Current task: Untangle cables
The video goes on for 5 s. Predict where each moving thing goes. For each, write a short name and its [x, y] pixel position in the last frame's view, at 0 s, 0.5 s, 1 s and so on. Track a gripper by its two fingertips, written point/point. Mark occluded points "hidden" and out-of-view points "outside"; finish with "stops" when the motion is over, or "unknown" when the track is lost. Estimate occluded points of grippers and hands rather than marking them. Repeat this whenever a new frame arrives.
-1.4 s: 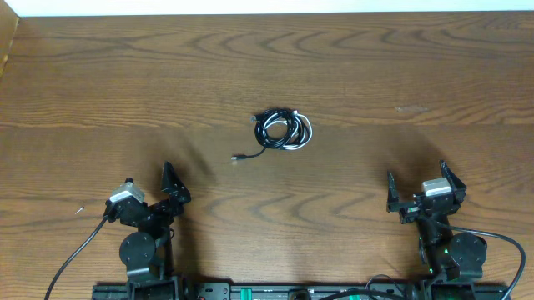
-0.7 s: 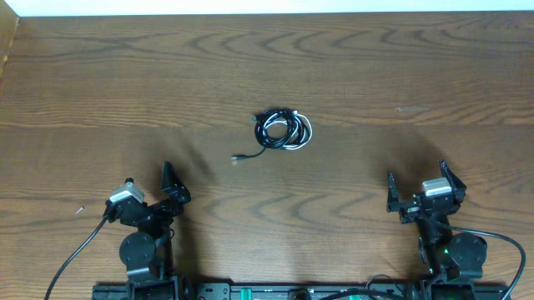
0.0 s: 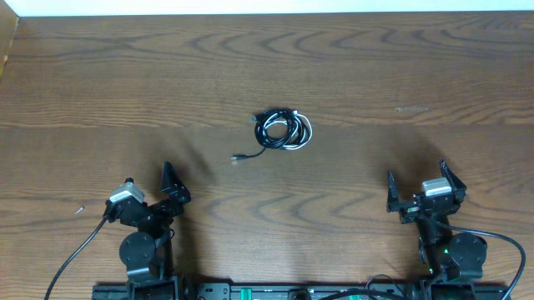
robot's left gripper: [132, 182]/[167, 166] [132, 182]/[167, 166] [132, 182]/[167, 166] [132, 182]/[167, 166] [132, 181]/[167, 166] [133, 183]/[169, 167] [122, 161]/[163, 146] [121, 144]/[163, 130] [134, 123]/[178, 115] [192, 93]/[234, 96] [239, 106]/[279, 114]
robot's right gripper: [389, 172]/[437, 161] [389, 172]/[437, 161] [389, 172]/[437, 161] [389, 172]/[437, 161] [389, 172]/[436, 161] [389, 169]/[438, 157] [387, 170]/[436, 156] [385, 154]/[433, 134] [379, 100]/[419, 77] [373, 86]/[404, 65] [371, 86]/[402, 71]

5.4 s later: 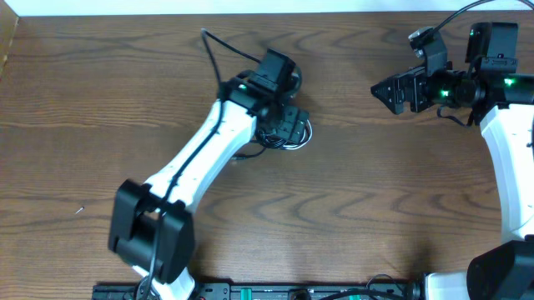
long black cable: [273, 130] [273, 130] [273, 130] [274, 134] [291, 118] [296, 101] [293, 95] [293, 90] [290, 86] [283, 108] [278, 113]
short black cable: [282, 129] [282, 129] [282, 129] [282, 133] [301, 118] [310, 102] [309, 96] [310, 97] [325, 109] [334, 136] [325, 141]
white cable: [290, 130] [290, 130] [290, 130] [288, 134] [305, 118] [314, 100] [312, 93] [315, 99] [328, 110] [331, 138] [322, 145]
robot's left gripper: [264, 119]/[299, 129] [275, 132]/[304, 144] [282, 131]/[297, 137] [286, 135]/[293, 138] [291, 116]/[293, 116] [294, 88]/[296, 88] [295, 88]/[297, 88] [298, 82]/[300, 82] [253, 48]/[254, 48] [226, 48]/[227, 48] [221, 43]/[222, 43]
robot's right gripper: [372, 89]/[403, 75] [372, 91]/[403, 78] [372, 91]/[403, 79] [372, 92]/[403, 80] [361, 89]/[390, 77] [341, 76]/[368, 73] [309, 95]/[333, 102] [310, 116]/[318, 119] [322, 120]/[322, 120] [350, 136]/[358, 137] [361, 110]/[384, 111]

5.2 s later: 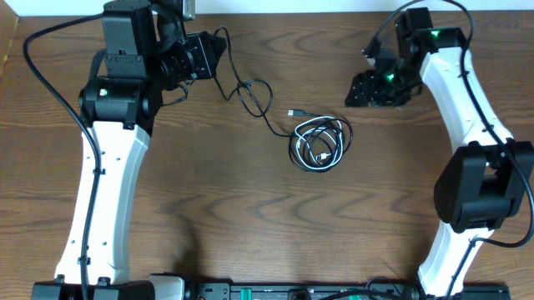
long black cable: [275, 111] [271, 132] [266, 133] [261, 126] [278, 109] [289, 115] [259, 85] [259, 108] [274, 133] [289, 158] [295, 168]
short black cable: [322, 141] [320, 142] [319, 136] [317, 120] [349, 97] [390, 118] [374, 122] [358, 122] [355, 129] [352, 135] [351, 137]
white cable: [319, 143] [317, 146] [316, 139] [312, 120] [343, 97] [377, 115] [367, 122] [350, 121] [349, 126] [348, 131] [348, 133]
robot's left gripper: [221, 44]/[222, 44] [198, 86]/[199, 85] [198, 100]/[200, 99] [198, 99]/[199, 99] [195, 99]/[197, 98] [167, 97]/[168, 97] [106, 27]/[108, 26] [148, 61]/[149, 60] [175, 107]/[185, 105] [197, 114]/[217, 113] [258, 132]/[275, 137]
robot's right gripper: [346, 103]/[368, 103] [307, 126]/[326, 125] [300, 145]/[313, 145] [304, 129]/[304, 129] [370, 55]/[370, 55] [432, 91]/[432, 91] [421, 114]/[421, 114] [382, 105]/[409, 112] [377, 97]/[407, 101] [366, 98]/[396, 99] [362, 98]/[392, 98]

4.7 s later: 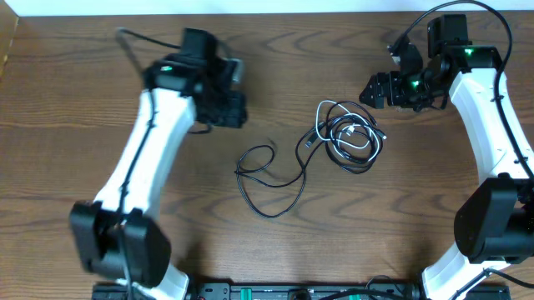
long black cable: [295, 168] [295, 168] [295, 168] [295, 167] [295, 166] [292, 155] [284, 129] [275, 103] [267, 93] [263, 96] [252, 95]
short black cable: [351, 137] [351, 137] [351, 137] [351, 137] [351, 137] [347, 130] [335, 112] [323, 94] [309, 93] [304, 114] [295, 108]
white cable: [348, 133] [348, 133] [348, 133] [348, 133] [348, 133] [343, 128] [330, 115] [318, 102] [300, 96] [295, 107] [291, 103]
robot's left gripper: [227, 117]/[245, 119] [272, 144]/[287, 152] [295, 162]/[308, 171] [294, 177]/[308, 185] [299, 180]/[307, 185] [292, 163]/[293, 163] [291, 96]/[292, 97] [294, 85]/[295, 85] [281, 62]/[283, 63] [280, 58]/[282, 58] [250, 42]/[252, 41]
robot's right gripper: [361, 98]/[391, 98] [362, 98]/[392, 98] [362, 98]/[392, 98] [362, 98]/[392, 98] [361, 98]/[392, 98] [361, 97]/[391, 97] [340, 91]/[366, 89] [317, 93]/[344, 90] [324, 80]/[350, 81] [314, 83]/[337, 87] [310, 85]/[328, 88]

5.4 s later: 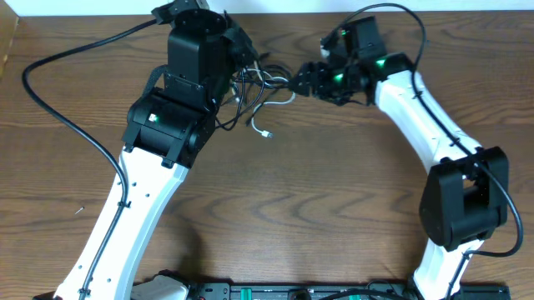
long black cable: [242, 93] [239, 97] [243, 105] [237, 88] [203, 75] [195, 88] [220, 82] [225, 80] [208, 74] [171, 68] [153, 71]
short black cable: [262, 88] [257, 95] [257, 104] [265, 93] [264, 82] [211, 150] [237, 133] [250, 127] [263, 122] [287, 99] [294, 96]
white cable: [262, 97] [259, 97] [262, 109] [272, 99] [264, 77] [214, 147] [244, 124] [262, 118] [273, 119] [305, 105] [346, 103]
robot's left gripper: [230, 26]/[232, 24] [238, 33]/[240, 32] [267, 51]/[269, 51] [262, 44]/[264, 44] [185, 10]/[186, 9] [188, 9]/[189, 8] [225, 8]/[227, 7] [235, 8]/[236, 8] outside outside [76, 9]/[77, 8]
robot's right gripper: [287, 87]/[310, 93] [264, 78]/[287, 76] [268, 88]/[286, 85] [272, 97]/[287, 95] [283, 111]/[298, 110] [275, 111]/[292, 110] [262, 87]/[278, 85] [251, 95]/[268, 93] [279, 108]/[279, 108] [359, 103]/[359, 103] [423, 95]/[423, 95]

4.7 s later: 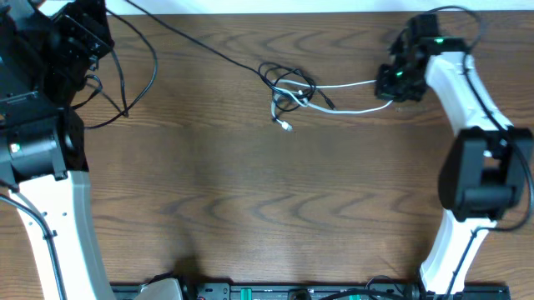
long black cable: [163, 71] [146, 71] [146, 77] [161, 91] [177, 104] [192, 118] [218, 116] [245, 114] [260, 115] [258, 131] [257, 139]
short black cable: [292, 89] [295, 100] [292, 101] [311, 101] [330, 101] [349, 102] [350, 106] [351, 109] stops
white cable: [321, 98] [363, 107] [355, 106] [381, 96] [407, 85] [434, 75] [417, 84] [399, 94] [389, 99] [384, 101] [382, 102]
robot's left gripper: [94, 4]/[95, 2] [60, 12]/[62, 11] [68, 21]/[69, 20] [118, 69]/[119, 68] [121, 91]/[122, 90] [121, 90]/[122, 89] [166, 82]/[167, 82] [230, 71]/[231, 71] [251, 82]/[267, 82] [239, 81]/[267, 83] [306, 111]/[327, 122]
robot's right gripper: [383, 94]/[383, 94] [450, 102]/[450, 102] [433, 95]/[433, 95] [478, 25]/[478, 25] outside outside [446, 21]/[446, 21] [397, 38]/[397, 38] stops

